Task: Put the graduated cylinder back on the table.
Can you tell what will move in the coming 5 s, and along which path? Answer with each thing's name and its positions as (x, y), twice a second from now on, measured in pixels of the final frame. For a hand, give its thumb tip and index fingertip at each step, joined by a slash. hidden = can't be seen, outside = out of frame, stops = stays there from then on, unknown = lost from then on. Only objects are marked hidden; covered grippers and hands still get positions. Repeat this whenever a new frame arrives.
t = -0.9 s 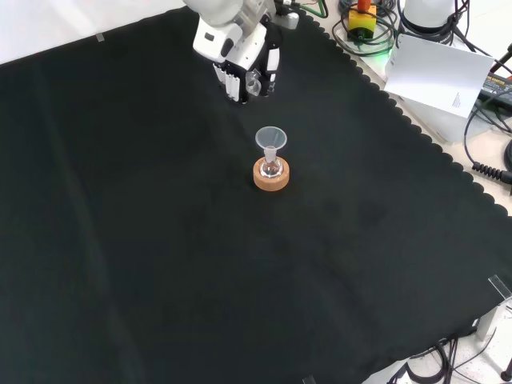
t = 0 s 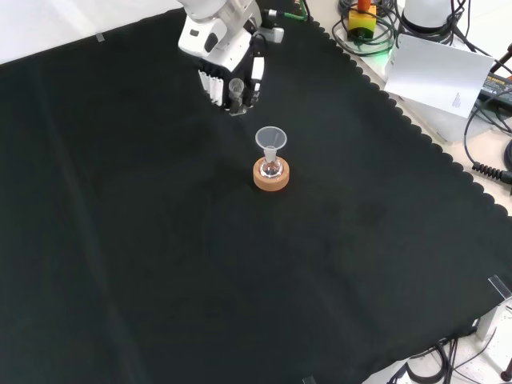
clear graduated cylinder: (237, 97) (226, 106) (215, 115) (205, 124) (203, 131) (201, 138) (201, 140) (200, 138) (198, 135) stops
five-fingered robot hand: (252, 103)/(227, 107) (240, 113)/(216, 116) (228, 123)/(205, 125) (218, 133)/(196, 134) (215, 140)/(194, 142) (212, 148)/(192, 150) (211, 150)/(191, 152) (211, 146)/(191, 150) (209, 142)/(188, 148) (208, 141)/(184, 149) (209, 138)/(174, 144)

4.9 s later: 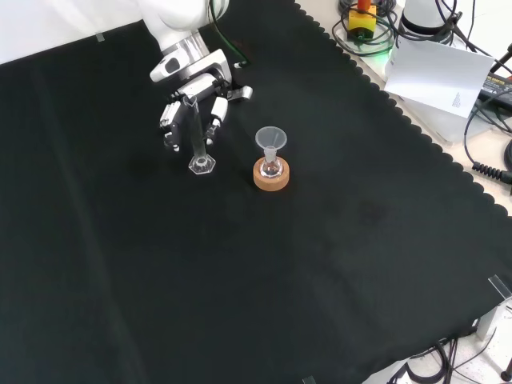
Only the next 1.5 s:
five-fingered robot hand: (209, 142)/(176, 149) (211, 122)/(167, 124) (212, 102)/(158, 99) (214, 90)/(153, 84)

